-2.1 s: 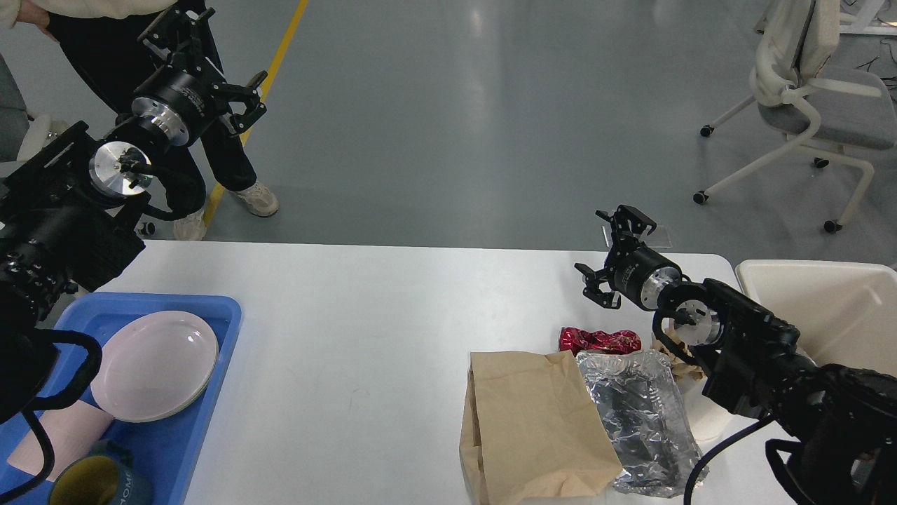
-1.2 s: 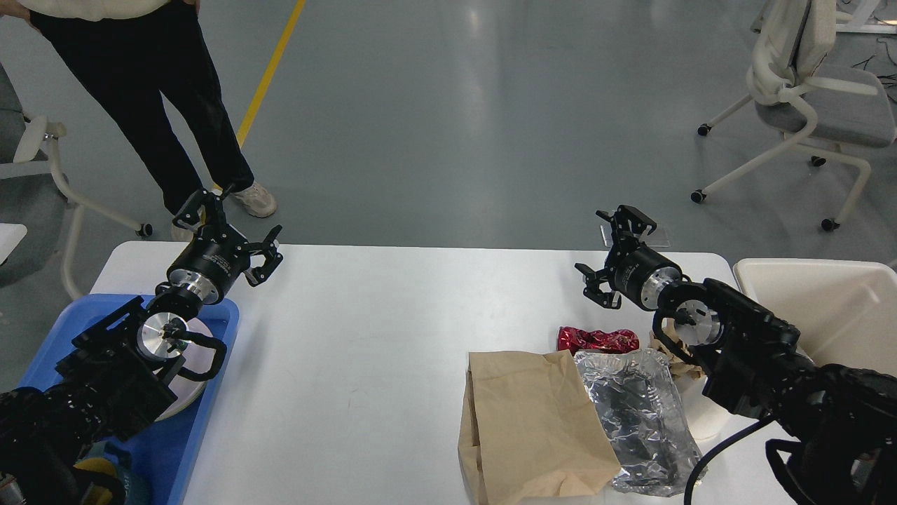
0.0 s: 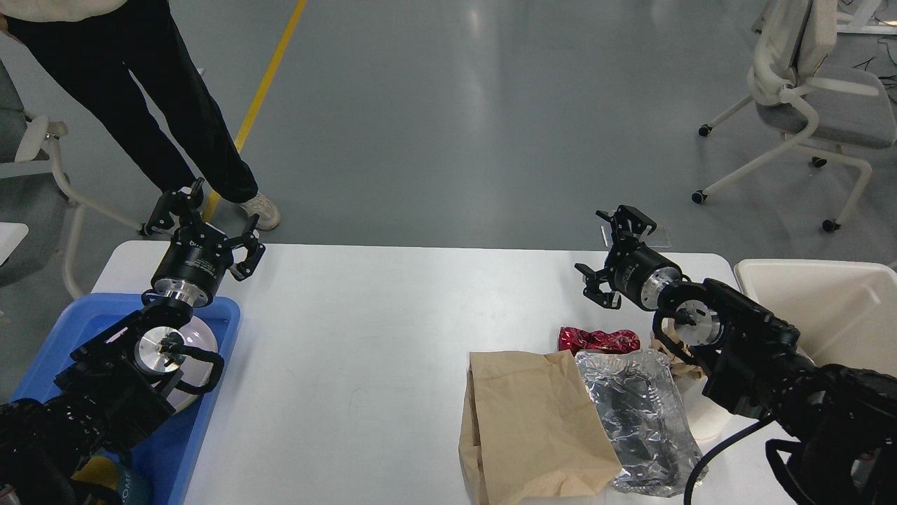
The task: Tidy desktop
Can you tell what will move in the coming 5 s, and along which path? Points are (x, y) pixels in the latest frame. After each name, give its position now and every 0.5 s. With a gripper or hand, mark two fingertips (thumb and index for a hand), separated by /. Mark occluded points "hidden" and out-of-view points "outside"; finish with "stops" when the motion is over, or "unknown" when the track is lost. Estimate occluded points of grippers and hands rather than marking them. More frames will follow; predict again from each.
human hand on the left: (4, 22)/(17, 41) (47, 23)/(55, 48) (100, 24)/(102, 54) (164, 23)/(159, 58) (218, 29)/(209, 68) (253, 55)/(246, 92) (282, 51)/(275, 86) (317, 33)/(308, 67) (328, 26)/(316, 59) (315, 39)/(303, 71) (303, 44)/(296, 74)
human hand on the right: outside outside outside outside outside outside (416, 3)/(412, 14) (457, 4)/(451, 15) (470, 5)/(463, 15) (457, 7)/(452, 18) (452, 13)/(447, 26)
robot's right gripper: (596, 213)/(577, 260) (596, 212)/(577, 260) (596, 212)/(577, 260) (596, 212)/(577, 260) (598, 209)/(579, 257) (629, 189)/(608, 237) (620, 191)/(598, 239) (627, 193)/(605, 240) (635, 186)/(613, 234) (682, 172)/(681, 223) (751, 148)/(782, 192)

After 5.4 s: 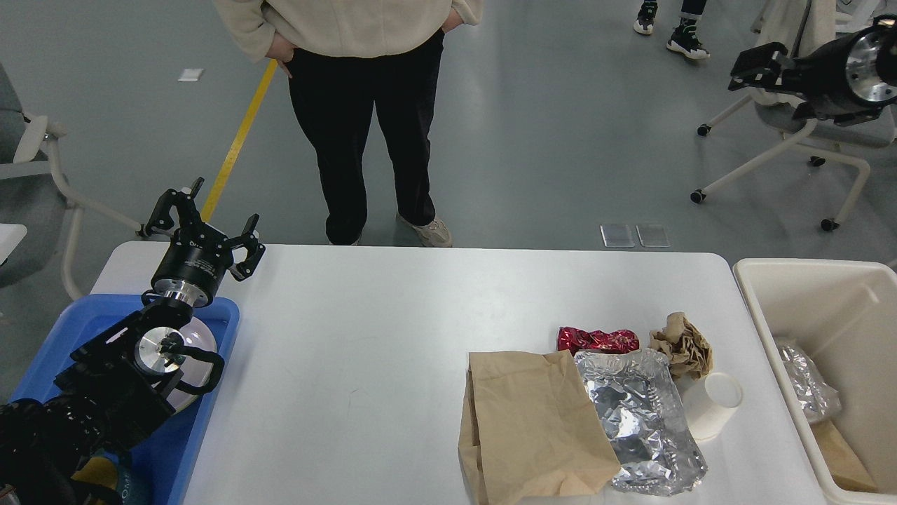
crumpled brown paper: (681, 346) (681, 346) (681, 346) (681, 346) (680, 346) (676, 346) (666, 343) (667, 314) (698, 233) (774, 177) hidden
crushed red can: (598, 341) (598, 341) (598, 341) (598, 341) (598, 341) (598, 340) (594, 332) (581, 307) (575, 292) stops
robot's right gripper: (742, 79)/(800, 107) (696, 162)/(769, 166) (689, 213)/(762, 215) (655, 295)/(716, 302) (650, 311)/(706, 319) (654, 331)/(689, 339) (657, 347)/(657, 347) (660, 305)/(660, 305) (688, 237)/(688, 237) (890, 154)/(890, 154) outside

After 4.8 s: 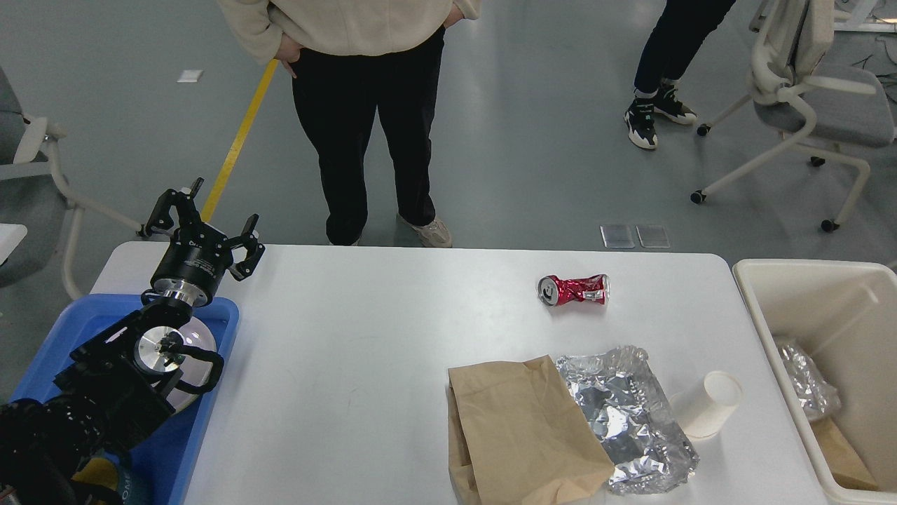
robot's right gripper: outside outside outside outside outside (773, 239)/(848, 258) (707, 359)/(777, 370) (708, 387)/(777, 405) (689, 406)/(752, 429) (682, 405)/(744, 430) (681, 382)/(737, 405)

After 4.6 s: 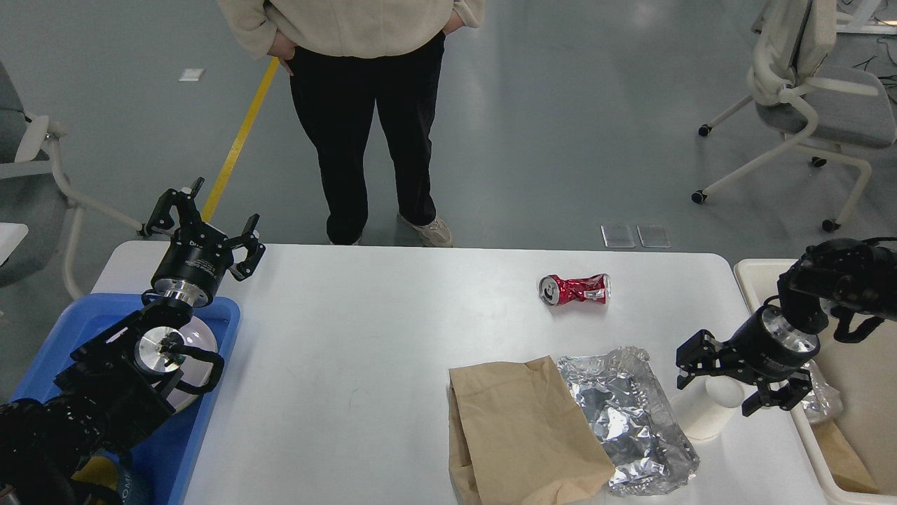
white paper cup: (711, 407) (711, 407) (709, 412) (737, 396) (802, 339) (867, 283) hidden hidden (843, 355) hidden hidden
human hand on the left: (296, 48)/(292, 74) (296, 48)/(292, 74) (296, 48)/(292, 74) (305, 45)/(299, 73) (329, 38)/(318, 70) (353, 31)/(336, 66) (378, 32)/(350, 67) (392, 30)/(362, 64) (405, 28)/(372, 62) stops
human hand on the right: (450, 21)/(444, 35) (450, 21)/(444, 35) (450, 21)/(445, 35) (455, 19)/(450, 33) (467, 14)/(461, 26) (479, 8)/(473, 19) (485, 0)/(479, 7) outside outside outside outside
robot's right gripper: (679, 391)/(739, 415) (688, 390)/(719, 403) (701, 404)/(701, 404) (731, 397)/(731, 397) (788, 238)/(788, 238) (881, 203)/(881, 203) outside (889, 324)/(894, 326) (850, 326)/outside (875, 273)/outside (808, 78)/(858, 118)

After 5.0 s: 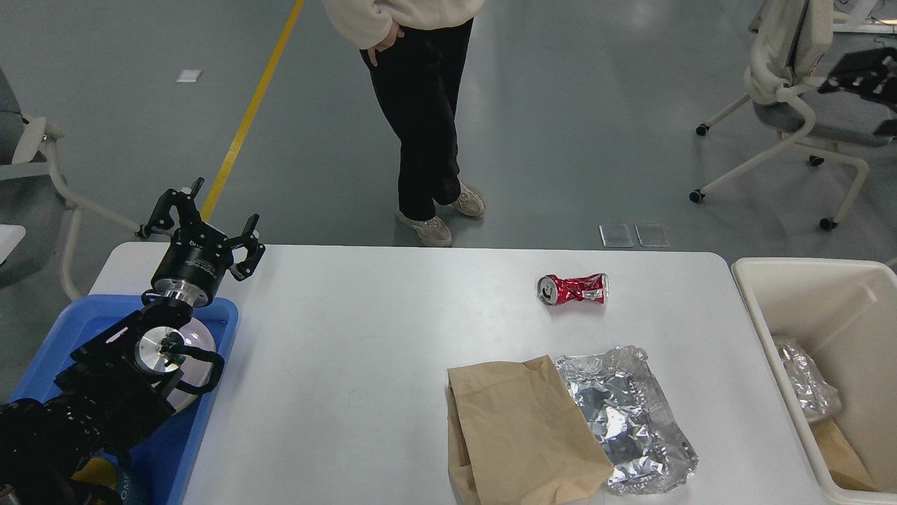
crushed red can: (575, 290) (575, 290) (575, 290) (575, 290) (575, 290) (575, 290) (575, 290) (588, 291) (668, 311) (706, 423) (705, 431)
human hand on the left: (402, 34)/(376, 66) (387, 32)/(359, 58) (392, 35)/(364, 66) (388, 32)/(362, 63) (358, 31)/(333, 50) (342, 49)/(327, 65) (327, 67)/(321, 80) (401, 63)/(399, 77) (418, 61)/(417, 75) (406, 65)/(403, 79) (342, 89)/(335, 104)
human hand on the right: outside outside outside outside (485, 17)/(482, 28) (507, 79)/(508, 91) (528, 141)/(534, 154) (601, 252)/(631, 280) (673, 283)/(698, 292) (665, 296)/(682, 309) (521, 128)/(520, 138)
robot's right gripper: (817, 84)/(869, 123) (641, 122)/(675, 163) (640, 156)/(652, 209) (596, 253)/(610, 302) (597, 256)/(612, 302) (577, 254)/(593, 299) (602, 256)/(628, 297) (659, 287)/(703, 326) (649, 322)/(700, 363) (690, 221)/(737, 266) (693, 244)/(745, 286)

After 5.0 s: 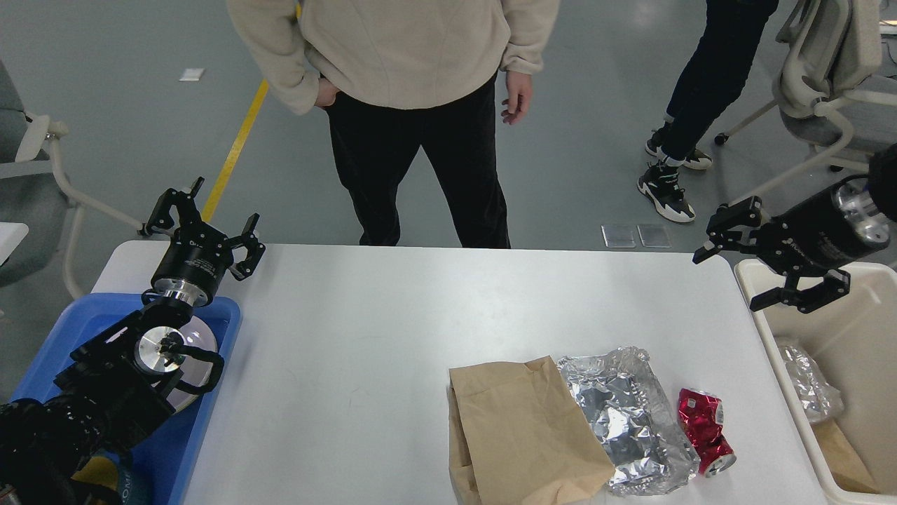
aluminium foil tray: (626, 421) (626, 421) (626, 421) (626, 421) (626, 421) (626, 417) (629, 403) (656, 358) (694, 184) (773, 209) (871, 245)
human hand on the left: (336, 91)/(329, 107) (327, 74)/(316, 96) (344, 59)/(327, 87) (350, 54)/(334, 81) (355, 53)/(339, 82) (356, 57)/(341, 84) (356, 59)/(342, 86) (356, 59)/(342, 86) (355, 59)/(341, 85) (346, 56)/(335, 80) (335, 55)/(326, 73)
human hand on the right: (509, 114)/(506, 123) (465, 52)/(466, 67) (471, 41)/(467, 55) (483, 54)/(474, 67) (489, 58)/(479, 69) (490, 60)/(480, 71) (492, 62)/(482, 73) (493, 63)/(483, 74) (493, 64)/(482, 75) (477, 53)/(469, 65) (454, 39)/(449, 51)
robot's right gripper: (693, 254)/(745, 296) (670, 251)/(731, 274) (635, 326)/(697, 330) (620, 380)/(677, 388) (627, 388)/(681, 396) (647, 379)/(647, 379) (660, 378)/(660, 378) (684, 344)/(684, 344) (727, 165)/(727, 165) (883, 192)/(883, 192) outside

